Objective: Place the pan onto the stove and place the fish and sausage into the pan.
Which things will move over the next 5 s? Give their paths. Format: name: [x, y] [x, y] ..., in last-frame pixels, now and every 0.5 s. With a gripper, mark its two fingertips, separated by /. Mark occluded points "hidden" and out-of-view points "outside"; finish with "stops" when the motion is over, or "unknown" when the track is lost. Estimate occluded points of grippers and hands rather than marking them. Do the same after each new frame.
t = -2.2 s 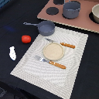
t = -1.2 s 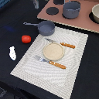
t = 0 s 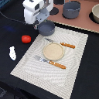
gray long-handled pan: [45, 28] [45, 28] [45, 28] [45, 28] [45, 28] [45, 28] [47, 26] [49, 18] [50, 12] [50, 7] [50, 3]
robot gripper: [36, 29]/[45, 22] [35, 32]/[46, 26] [35, 34]/[45, 28] [35, 35]/[45, 29] [36, 35]/[44, 30] [39, 34]/[41, 32] [41, 31]/[43, 29] [42, 23]/[44, 22] [42, 18]/[44, 16] [43, 13]/[45, 11] [44, 8]/[46, 7]

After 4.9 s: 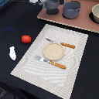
gray long-handled pan: [50, 3] [50, 4] [50, 5] [50, 6] [50, 7] stops
robot gripper: [44, 8]/[46, 7] [45, 9]/[46, 8] [45, 11]/[47, 9] [46, 12]/[47, 10] [45, 13]/[48, 10] [41, 10]/[50, 6] [35, 11]/[47, 5] [28, 14]/[42, 9] [17, 23]/[33, 18] [6, 32]/[24, 28] [0, 40]/[18, 36]

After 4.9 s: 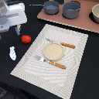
white and blue toy fish: [13, 53] [13, 53] [13, 53] [13, 53] [13, 53] [13, 53] [13, 52] [13, 51] [19, 43] [30, 29] [41, 15]
robot gripper: [0, 39]/[19, 35] [0, 45]/[17, 42] [0, 52]/[17, 49] [2, 54]/[19, 51] [2, 56]/[19, 52] [4, 56]/[19, 53] [6, 54]/[18, 52] [8, 53]/[17, 51] [15, 45]/[22, 43] [26, 31]/[32, 29] [38, 17]/[43, 14]

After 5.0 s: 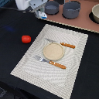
white and blue toy fish: [41, 15] [48, 10] [53, 6] [56, 2] [55, 2] [52, 7] [51, 7] stops
robot gripper: [38, 17]/[43, 14] [45, 13]/[49, 9] [50, 8]/[53, 5] [53, 5]/[56, 2] [52, 4]/[55, 1] [51, 5]/[58, 0] [50, 7]/[58, 0] [45, 10]/[54, 3] [39, 18]/[49, 11] [34, 26]/[43, 18] [31, 35]/[36, 26]

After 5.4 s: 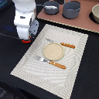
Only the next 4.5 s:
red toy sausage: [26, 39] [26, 39] [26, 39] [26, 39] [35, 26] [41, 13] [45, 5] [48, 3] [51, 2] [51, 5]
robot gripper: [27, 42]/[30, 32] [26, 42]/[29, 34] [26, 43]/[28, 35] [25, 43]/[27, 37] [34, 31]/[35, 24] [39, 18]/[41, 11] [44, 10]/[45, 3] [48, 6]/[49, 1] [52, 4]/[52, 0] [54, 4]/[54, 0]

